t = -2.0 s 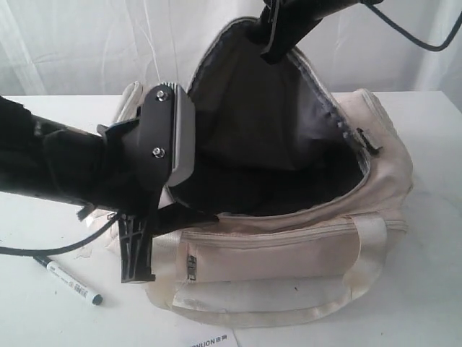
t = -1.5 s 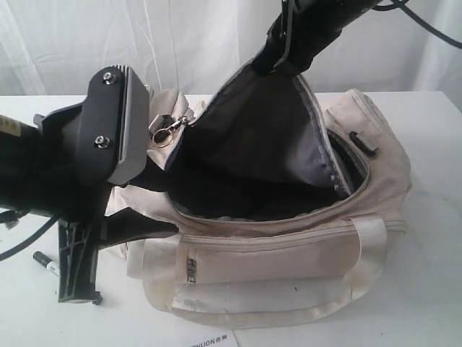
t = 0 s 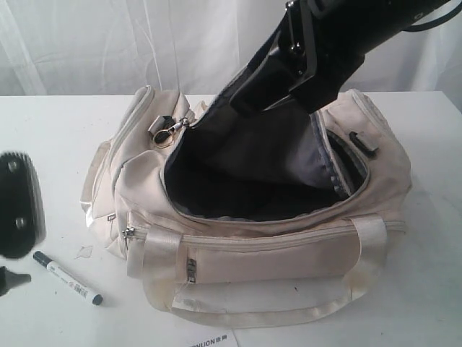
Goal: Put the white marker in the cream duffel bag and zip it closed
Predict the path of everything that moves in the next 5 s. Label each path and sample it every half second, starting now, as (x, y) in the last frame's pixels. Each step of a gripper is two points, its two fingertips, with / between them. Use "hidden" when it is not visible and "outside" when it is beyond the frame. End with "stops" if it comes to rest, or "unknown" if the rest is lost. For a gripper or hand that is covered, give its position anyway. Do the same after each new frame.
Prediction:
white marker: (68, 278) (68, 278) (68, 278) (68, 278) (68, 278) (68, 278) (68, 278) (70, 287) (80, 233) (139, 173) (205, 151)
robot's left gripper: (5, 176)/(26, 213) (59, 181)/(66, 221) (67, 194)/(70, 248) (73, 198)/(71, 249) (25, 213)/(75, 205) (53, 244)/(94, 213) (65, 252)/(101, 219) (78, 243)/(91, 231) (65, 193)/(81, 185) (91, 94)/(103, 83) (160, 73)/(172, 62)
robot's right gripper: (234, 107)/(250, 72) (234, 107)/(250, 72) (235, 106)/(249, 72) (234, 108)/(247, 74) (231, 107)/(244, 74) (221, 101)/(235, 68) (221, 102)/(234, 69) (221, 102)/(234, 69) (218, 99)/(232, 67) (216, 94)/(231, 62) (216, 93)/(230, 61)

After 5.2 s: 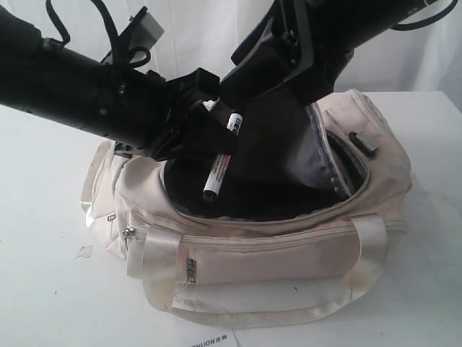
white marker: (225, 150) (231, 167) (237, 183) (259, 210) (270, 221) stops
robot's left gripper: (175, 87)/(187, 76) (182, 110)/(194, 101) (182, 94)/(198, 82) (175, 80)/(202, 63) (135, 62)/(165, 51) (70, 45)/(105, 41) (62, 42)/(98, 39) (43, 39)/(81, 40) (27, 98)/(64, 98) stops
robot's right gripper: (218, 96)/(232, 64) (216, 94)/(230, 61) (216, 93)/(230, 60) (215, 88)/(230, 56) (224, 68)/(241, 34) (323, 51)/(345, 9) (314, 71)/(331, 33) (285, 61)/(302, 25) (274, 84)/(287, 51) (265, 106)/(269, 97) (267, 119)/(271, 109)

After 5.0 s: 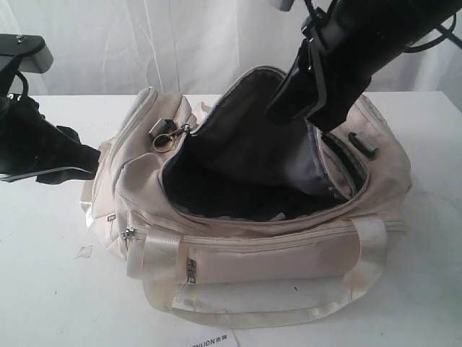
robot's left gripper: (28, 99)/(65, 96) (29, 91)/(65, 88) (29, 89)/(65, 85) (29, 89)/(66, 85) (33, 90)/(68, 84) (33, 86)/(68, 80) (32, 87)/(68, 81) (5, 65)/(43, 60) outside/(38, 58) stops
robot's right gripper: (267, 119)/(271, 109) (274, 85)/(290, 55) (272, 102)/(280, 87) (272, 118)/(275, 112) (236, 189)/(239, 183) (136, 83)/(162, 81) (129, 109)/(153, 112) (136, 130)/(166, 137) (150, 142)/(181, 149) (140, 133)/(171, 141) (171, 160)/(194, 144)

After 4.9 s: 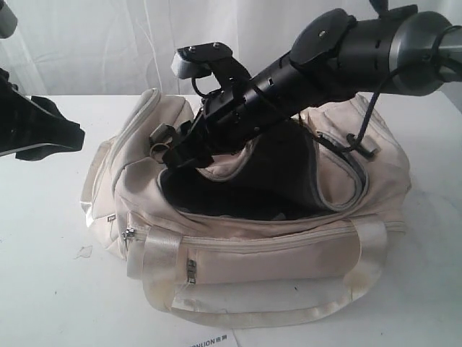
robot's left gripper: outside/(38, 60) outside/(38, 58) outside/(38, 57) outside/(38, 52) outside/(38, 52) outside/(38, 52) (1, 50)/(40, 45) (12, 54)/(50, 50) stops
robot's right gripper: (165, 164)/(190, 148) (161, 166)/(179, 141) (154, 156)/(171, 130) (145, 167)/(161, 140) (148, 172)/(157, 155) (151, 159)/(151, 158) (145, 143)/(145, 143) (130, 150)/(149, 141) (129, 138)/(151, 139) (170, 157)/(190, 159) (155, 164)/(175, 168)

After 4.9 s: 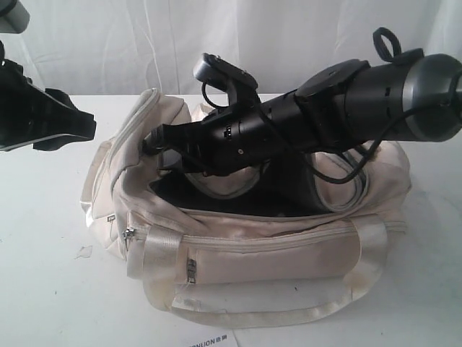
robot's left gripper: (12, 54)/(50, 49) (12, 55)/(50, 50) (12, 55)/(50, 50) (12, 59)/(50, 54) (59, 61)/(101, 57) (95, 70)/(102, 69) (95, 67)/(102, 67) stops
robot's right gripper: (156, 163)/(175, 166) (155, 171)/(174, 175) (158, 171)/(171, 174) (155, 169)/(156, 169) (147, 166)/(148, 167) (142, 171)/(143, 172) (142, 179)/(143, 180) (133, 200)/(134, 200) (154, 216)/(155, 216) (208, 223)/(209, 222) (260, 203)/(261, 202)

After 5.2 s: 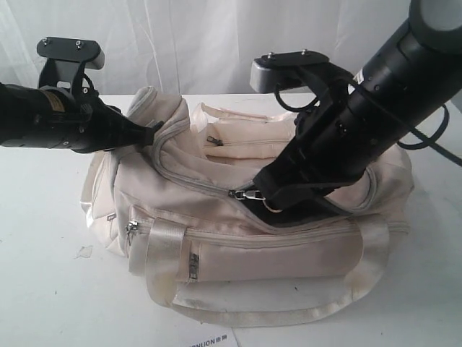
robot's left gripper: (95, 66)/(102, 65) (95, 65)/(102, 65) (95, 67)/(102, 67) (95, 67)/(102, 67) (77, 48)/(110, 49) (98, 72)/(127, 101) (160, 84)/(181, 124) (200, 91)/(216, 137) (222, 100)/(237, 144) (234, 102)/(253, 157) (245, 114)/(249, 122)
robot's right gripper: (276, 201)/(277, 201) (302, 196)/(303, 195) (313, 201)/(314, 200) (373, 208)/(374, 207) (359, 197)/(360, 197) (347, 193)/(348, 192) (346, 194)/(347, 193) (341, 184)/(342, 183) (341, 184)/(342, 183) (336, 184)/(337, 183) (329, 184)/(331, 184)

